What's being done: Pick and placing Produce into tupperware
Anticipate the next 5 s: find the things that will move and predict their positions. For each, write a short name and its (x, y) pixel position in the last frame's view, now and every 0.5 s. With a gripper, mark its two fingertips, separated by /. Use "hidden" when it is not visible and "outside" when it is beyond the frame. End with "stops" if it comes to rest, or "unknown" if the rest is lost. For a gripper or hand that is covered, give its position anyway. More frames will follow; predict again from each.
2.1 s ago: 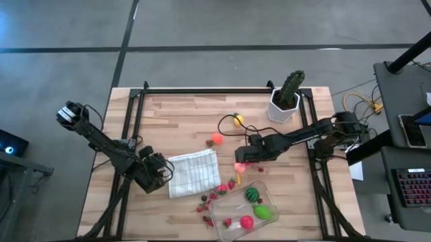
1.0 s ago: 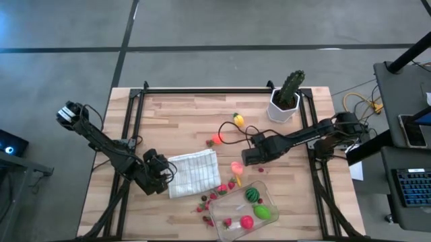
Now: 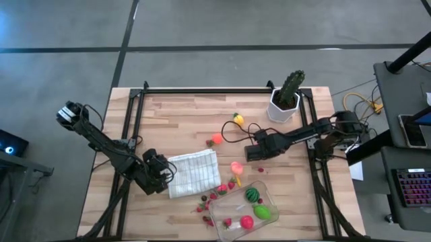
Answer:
pink toy pomegranate: hidden hidden hidden hidden hidden (256, 200) (239, 203) (231, 204) stops
red toy apple: (246, 222) (246, 222) (246, 222) (246, 222) (246, 222) (246, 222) (237, 225) (232, 227) stops
robot's left gripper: (167, 167)/(170, 173) (167, 167)/(169, 173) (167, 167)/(170, 173) (167, 167)/(170, 173) (169, 169)/(172, 175) (168, 173)/(172, 177) (169, 176)/(173, 180) (177, 159)/(179, 163) (187, 150)/(189, 154) (199, 147)/(201, 151) (204, 145)/(207, 148)
robot's right gripper: (257, 148)/(268, 143) (258, 151)/(269, 145) (258, 150)/(268, 145) (253, 150)/(263, 146) (245, 175)/(251, 165) (257, 206)/(260, 192) (247, 197)/(257, 184) (245, 170)/(259, 163) (245, 164)/(260, 161) (245, 161)/(259, 155) (234, 164)/(248, 160)

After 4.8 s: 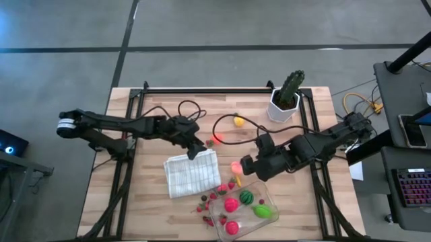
robot's right gripper: (241, 162)/(255, 157) (238, 158)/(251, 153) (239, 156)/(251, 149) (238, 154)/(251, 148) (238, 155)/(251, 148) (238, 155)/(251, 148) (238, 155)/(251, 148) (236, 150)/(249, 144) (236, 147)/(248, 141) stops

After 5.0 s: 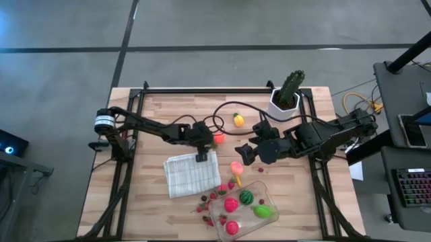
small toy orange: (219, 138) (220, 138) (220, 138) (219, 138) (219, 138) (218, 138) (221, 136) (224, 134) stops
robot's left gripper: (210, 141)/(210, 147) (215, 144)/(216, 150) (215, 146)/(216, 152) (207, 138)/(208, 145) (207, 141)/(208, 147) (210, 140)/(209, 147) (214, 140)/(212, 146) (217, 138)/(216, 144) (221, 138)/(220, 145) (220, 138)/(220, 145) (217, 139)/(217, 145)

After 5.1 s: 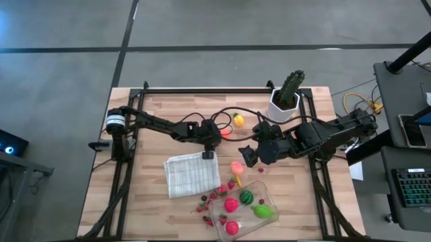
dark red toy strawberry: hidden hidden hidden (216, 137) (222, 148) (218, 193) (227, 210) (233, 214) (236, 216) stops
robot's left gripper: (217, 139)/(217, 145) (217, 138)/(217, 144) (217, 139)/(217, 143) (217, 137)/(217, 141) (223, 147)/(224, 151) (220, 189)/(220, 194) (227, 211)/(227, 215) (225, 208)/(227, 217) (219, 195)/(221, 204) (200, 172)/(203, 181) (181, 166)/(184, 173)
robot's right gripper: (240, 149)/(252, 138) (240, 149)/(252, 138) (240, 149)/(252, 138) (240, 148)/(252, 138) (250, 145)/(261, 134) (257, 158)/(266, 144) (258, 160)/(265, 145) (259, 163)/(266, 147) (258, 163)/(265, 148) (255, 163)/(266, 149) (259, 159)/(273, 149)

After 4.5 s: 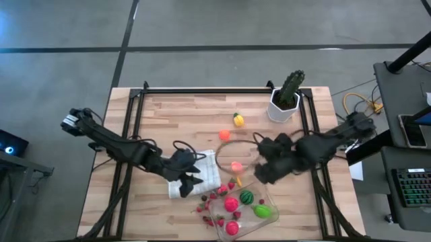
robot's left gripper: (200, 172)/(203, 181) (181, 166)/(184, 173) (174, 158)/(176, 164) (171, 155)/(173, 161) (171, 150)/(174, 155) (171, 147)/(174, 153) (171, 148)/(174, 153) (173, 150)/(176, 155) (175, 151)/(177, 156) stops
robot's right gripper: (255, 163)/(266, 149) (259, 159)/(273, 149) (255, 156)/(270, 151) (242, 151)/(258, 149) (243, 159)/(259, 156) (256, 168)/(272, 165) (261, 159)/(276, 160) (263, 155)/(273, 156) (265, 156)/(270, 156) (258, 157)/(261, 157) (245, 186)/(247, 184)

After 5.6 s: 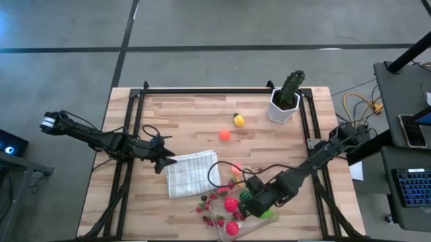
robot's left gripper: (175, 156)/(176, 161) (176, 157)/(177, 163) (185, 161)/(184, 169) (190, 196)/(190, 202) (185, 211)/(184, 218) (191, 208)/(189, 219) (198, 207)/(196, 217) (200, 205)/(200, 216) (200, 204)/(200, 214) (200, 202)/(200, 212) (199, 205)/(199, 210)
robot's right gripper: (247, 208)/(252, 205) (242, 195)/(250, 192) (252, 181)/(259, 176) (254, 186)/(261, 179) (256, 189)/(262, 181) (259, 190)/(265, 183) (263, 186)/(270, 179) (268, 181)/(276, 174) stops

